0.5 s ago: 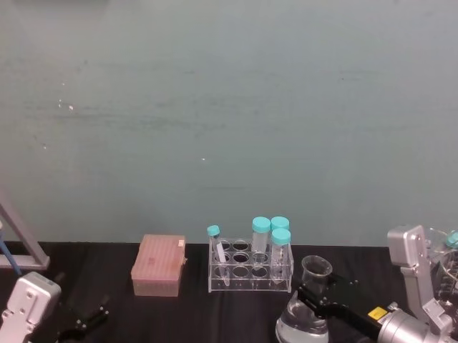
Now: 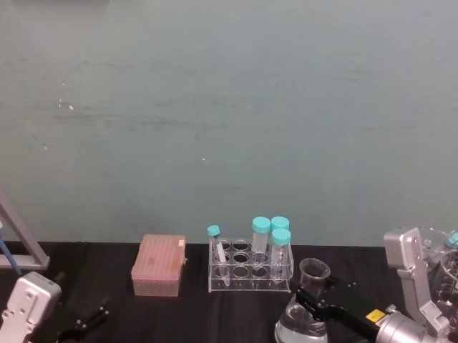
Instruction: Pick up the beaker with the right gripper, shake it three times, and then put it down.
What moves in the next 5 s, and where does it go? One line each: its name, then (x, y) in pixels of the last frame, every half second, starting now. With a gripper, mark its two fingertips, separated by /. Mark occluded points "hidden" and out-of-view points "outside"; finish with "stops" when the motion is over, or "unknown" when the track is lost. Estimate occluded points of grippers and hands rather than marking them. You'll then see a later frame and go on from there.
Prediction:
robot's right gripper: (293, 284)/(308, 276) (292, 284)/(307, 276) (290, 285)/(304, 277) (290, 287)/(304, 278) (290, 287)/(305, 279) (289, 286)/(304, 277) (289, 287)/(303, 278) (289, 288)/(304, 279) (289, 288)/(304, 279) (283, 291)/(309, 276) (281, 293)/(313, 274)

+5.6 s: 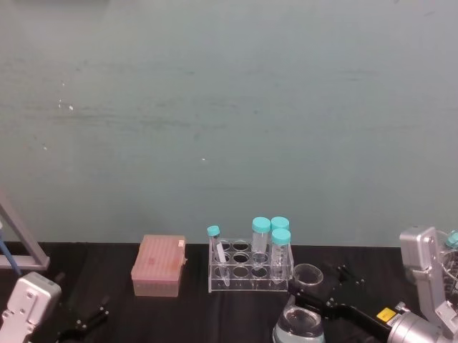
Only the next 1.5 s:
robot's right gripper: (291, 287)/(323, 267) (326, 255)/(363, 241) (361, 268)/(402, 258) (360, 265)/(402, 255)

